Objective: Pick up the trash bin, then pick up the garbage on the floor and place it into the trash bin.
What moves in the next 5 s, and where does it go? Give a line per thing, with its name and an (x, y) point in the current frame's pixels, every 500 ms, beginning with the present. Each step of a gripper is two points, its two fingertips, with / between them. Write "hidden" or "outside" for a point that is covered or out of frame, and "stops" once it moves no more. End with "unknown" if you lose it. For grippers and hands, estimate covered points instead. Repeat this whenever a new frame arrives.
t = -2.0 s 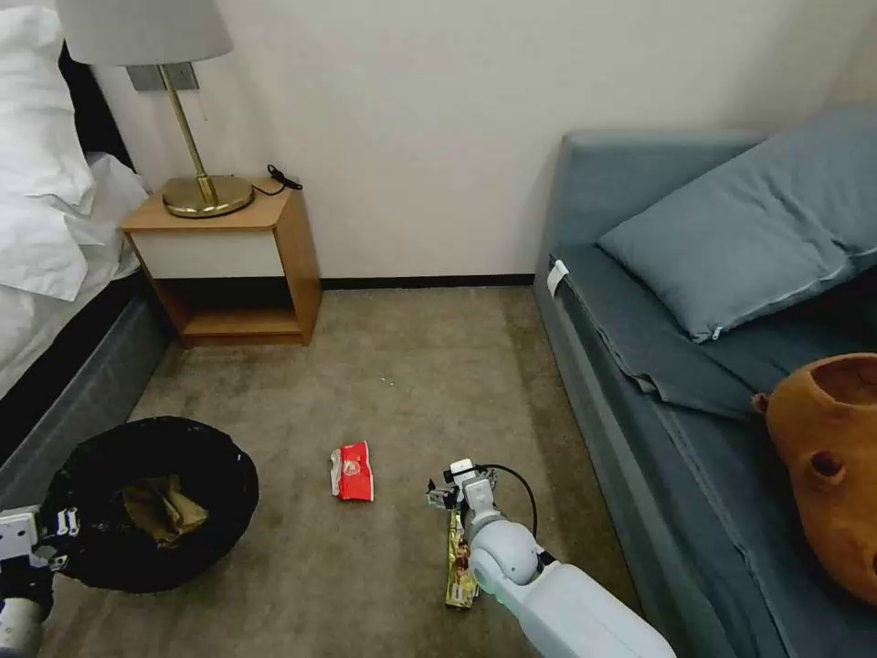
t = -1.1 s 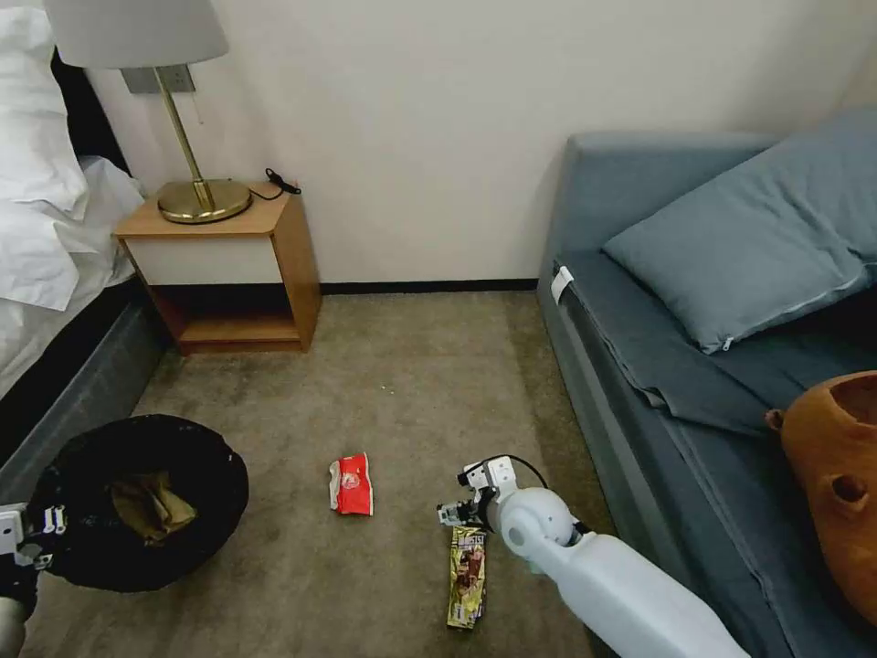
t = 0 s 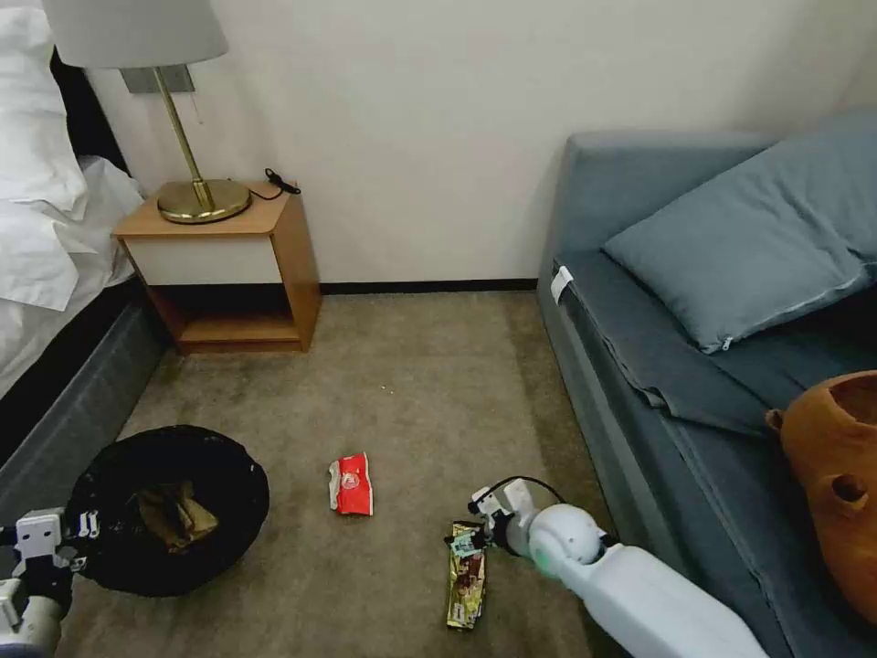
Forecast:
trash bin with black liner: (167, 511) (166, 509) (171, 504) (171, 505) (172, 505) (174, 504) (177, 499) (180, 495) (181, 495) (187, 491) (209, 477)
yellow snack wrapper: (467, 576) (467, 576) (467, 576) (465, 575) (466, 576) (469, 579) (468, 578) (465, 572) (466, 559) (465, 522) (410, 400)
robot's left gripper: (88, 493)/(91, 492) (89, 490)/(92, 489) (95, 485)/(98, 485) (91, 489)/(94, 489) (96, 487)/(99, 486) (95, 486)/(99, 486) (103, 481)/(106, 481) (107, 476)/(110, 475) (106, 476)/(109, 476) (108, 474)/(111, 473) (124, 464)/(127, 464)
robot's right gripper: (485, 516)/(448, 538) (473, 509)/(436, 535) (482, 513)/(446, 540) (486, 525)/(450, 552) (488, 528)/(453, 555) (497, 520)/(461, 547) (495, 527)/(458, 553) (490, 531)/(460, 553) (475, 536)/(466, 542) (474, 515)/(474, 515) (461, 407)/(461, 407)

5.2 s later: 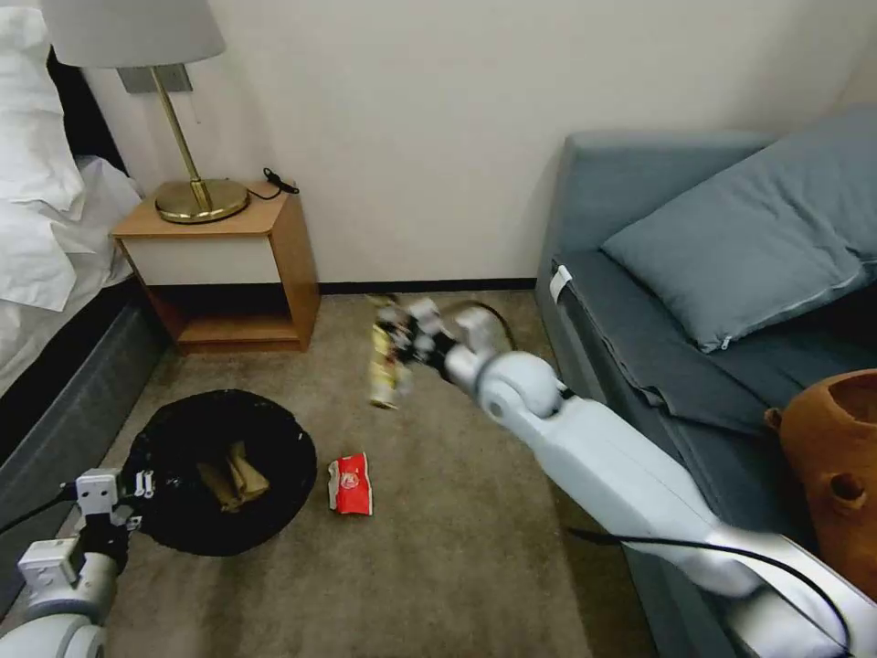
trash bin with black liner: (218, 472) (237, 466) (227, 463) (217, 460) (196, 459) (163, 468) (130, 477) (124, 479) (113, 488) (116, 487) (121, 484)
yellow snack wrapper: (388, 351) (300, 362) (263, 403) (226, 444) (185, 480) (153, 489) (122, 498) (116, 501) (106, 509) (109, 507) (113, 505)
robot's left gripper: (146, 451)/(149, 451) (168, 446)/(171, 445) (177, 441)/(179, 441) (174, 438)/(177, 438) (116, 440)/(119, 440) (60, 446)/(63, 446) (48, 464)/(51, 463) (45, 467)/(48, 467) (27, 475)/(31, 474) (30, 474)/(33, 473) (41, 468)/(44, 468)
robot's right gripper: (381, 325)/(381, 325) (294, 334)/(294, 334) (238, 403)/(235, 406) (261, 401)/(231, 424) (361, 355)/(320, 385) (364, 408)/(329, 440) (373, 443)/(340, 477) (393, 458)/(363, 492) (357, 464)/(325, 502) (347, 484)/(317, 526) (345, 486)/(317, 529)

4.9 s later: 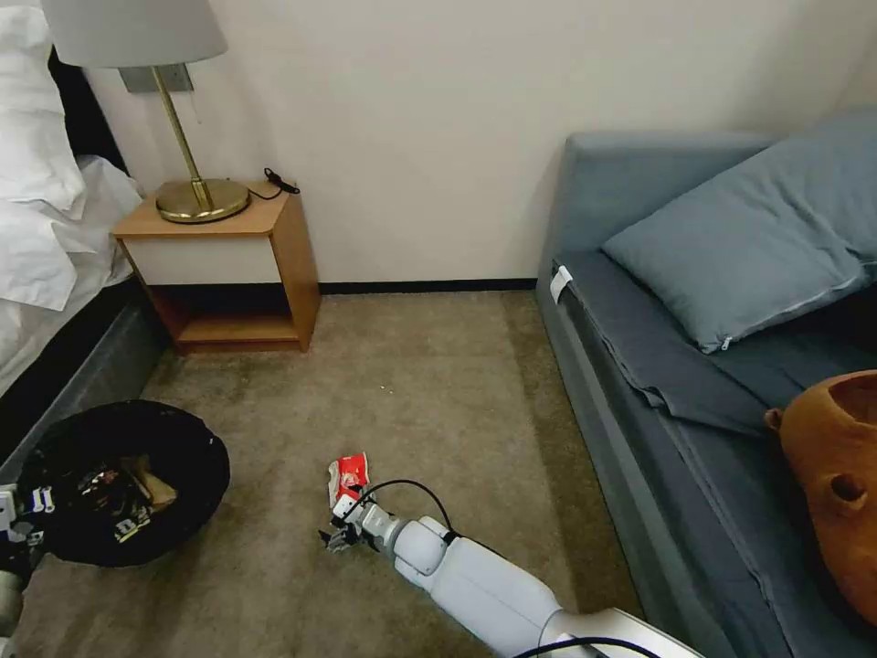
trash bin with black liner: (123, 483) (112, 491) (106, 498) (112, 495) (113, 496) (114, 498) (114, 495) (115, 496) (113, 475) (111, 454) (113, 448)
yellow snack wrapper: (115, 503) (104, 512) (99, 518) (106, 514) (107, 516) (108, 517) (108, 514) (108, 515) (108, 496) (107, 477) (112, 471)
red and white paper bag: (351, 485) (351, 485) (350, 488) (347, 500) (346, 510) (345, 521) (343, 530) (343, 533) (343, 530) (343, 528) (343, 510)
robot's left gripper: (40, 468)/(44, 468) (24, 479)/(27, 478) (18, 486)/(22, 485) (27, 483)/(31, 482) (28, 486)/(31, 485) (29, 485)/(32, 484) (30, 483)/(33, 482) (28, 482)/(32, 481) outside (5, 431)/(9, 430) (20, 435)/(24, 435)
robot's right gripper: (347, 487)/(319, 530) (339, 478)/(309, 521) (339, 480)/(308, 522) (339, 482)/(309, 525) (340, 487)/(310, 530) (340, 488)/(310, 531) (341, 494)/(310, 538) (348, 506)/(319, 550) (358, 515)/(332, 559) (360, 528)/(340, 564) (352, 523)/(345, 534)

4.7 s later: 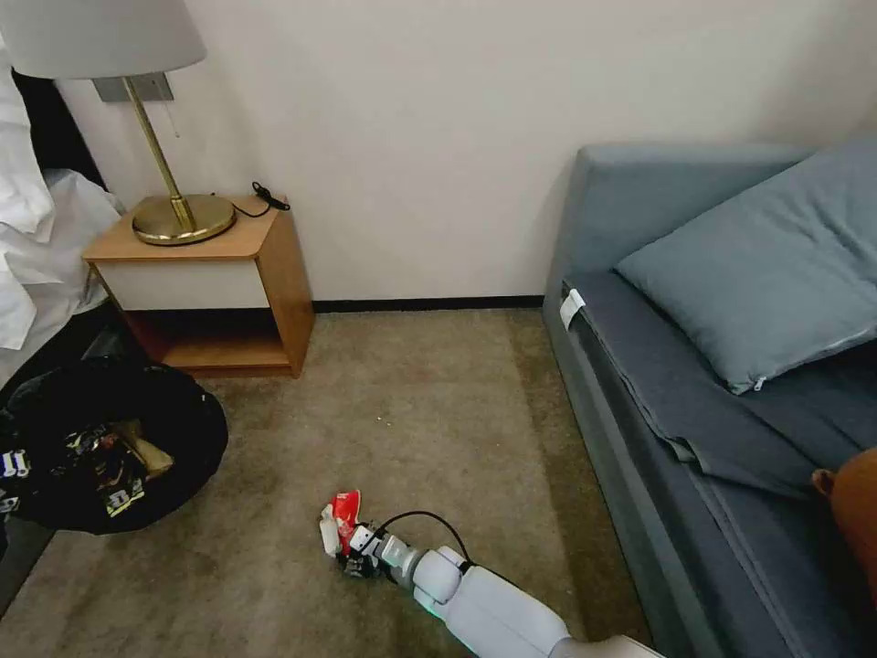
trash bin with black liner: (110, 446) (115, 450) (133, 445) (155, 441) (174, 438) (182, 439) (187, 443) (192, 447) (196, 452) (185, 479) (178, 485)
yellow snack wrapper: (107, 469) (115, 473) (134, 469) (154, 464) (178, 462) (186, 465) hidden hidden hidden hidden hidden
red and white paper bag: (343, 526) (343, 499) (327, 404) (294, 337) (177, 380) (169, 413) (186, 428) (201, 440) (216, 453) (207, 476) (204, 480)
robot's left gripper: (13, 433)/(16, 432) (24, 435)/(27, 434) (40, 437)/(43, 436) (74, 425)/(77, 425) (93, 422)/(96, 422) (98, 426)/(102, 426) (116, 421)/(119, 421) (120, 437)/(122, 436) (133, 472)/(134, 470) (111, 507)/(114, 504) (76, 513)/(108, 484)
robot's right gripper: (358, 529)/(342, 555) (343, 507)/(341, 510) (308, 419)/(308, 419) (299, 344)/(298, 344) (152, 398)/(152, 398) (191, 431)/(177, 443) (198, 424)/(156, 468) (283, 327)/(227, 358) (358, 347)/(307, 370) (365, 395)/(314, 419) (371, 399)/(319, 422)

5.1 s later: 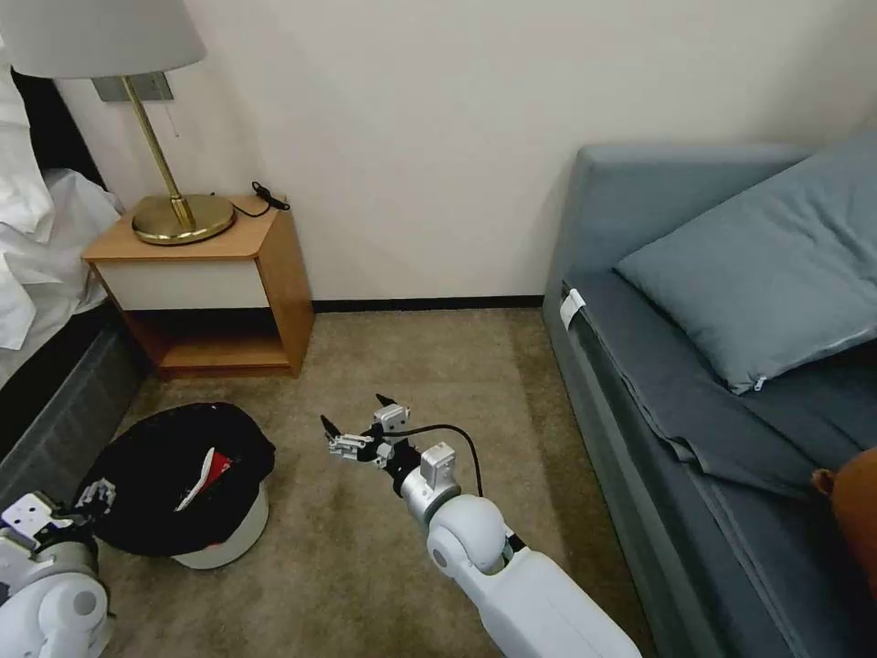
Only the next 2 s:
robot's left gripper: (63, 510)/(103, 477) (28, 475)/(102, 439) (124, 408)/(195, 398) (255, 395)/(312, 398) (253, 396)/(310, 398)
robot's right gripper: (376, 397)/(324, 418) (408, 390)/(355, 402) (465, 392)/(412, 395) (486, 406)/(434, 403) (484, 409)/(432, 406)

